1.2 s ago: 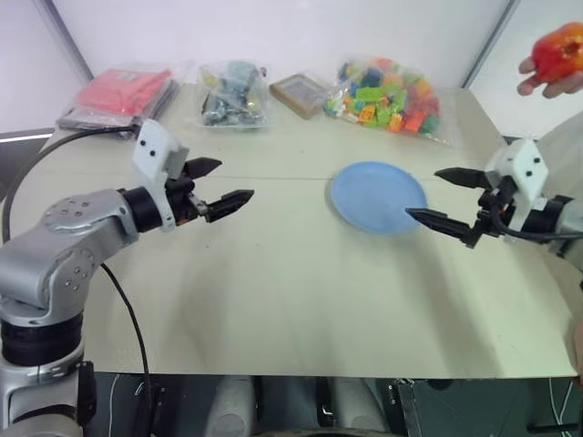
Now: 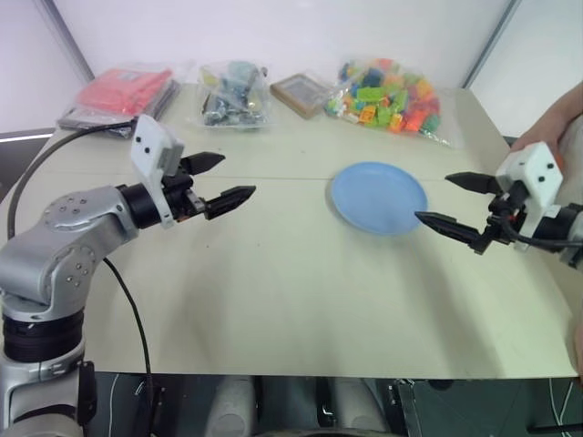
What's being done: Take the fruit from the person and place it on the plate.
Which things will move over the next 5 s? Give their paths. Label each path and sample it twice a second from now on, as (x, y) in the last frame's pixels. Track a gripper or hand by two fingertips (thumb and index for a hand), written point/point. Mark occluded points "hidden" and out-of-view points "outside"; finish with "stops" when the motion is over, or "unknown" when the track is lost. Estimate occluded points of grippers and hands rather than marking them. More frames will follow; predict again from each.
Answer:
red-orange pomegranate: (542, 166) (398, 102) (345, 87) (333, 90) (332, 90) (330, 86) (330, 86) (331, 86) (335, 96) (348, 140) (360, 183)
left gripper: (256, 187)/(226, 157) (259, 185)/(228, 155) (262, 181)/(230, 149) (264, 176)/(231, 143) (264, 172)/(231, 140) (264, 170)/(230, 138) (266, 168)/(231, 137) (267, 167)/(233, 134) (267, 169)/(233, 136) (267, 182)/(236, 152) (267, 196)/(239, 167)
right gripper: (414, 213)/(445, 178) (414, 215)/(445, 179) (389, 164)/(417, 150) (362, 113)/(381, 118) (336, 90)/(347, 101) (314, 85)/(329, 98) (307, 83)/(322, 96) (312, 75)/(322, 94) (321, 80)/(330, 99) (351, 122)/(370, 123) (380, 164)/(410, 147)
person's hand: (555, 168)/(510, 159) (421, 96)/(373, 99) (369, 78)/(320, 85) (356, 80)/(306, 86) (355, 80)/(304, 86) (354, 77)/(303, 84) (353, 76)/(302, 84) (354, 76)/(303, 83) (362, 73)/(292, 78) outside outside

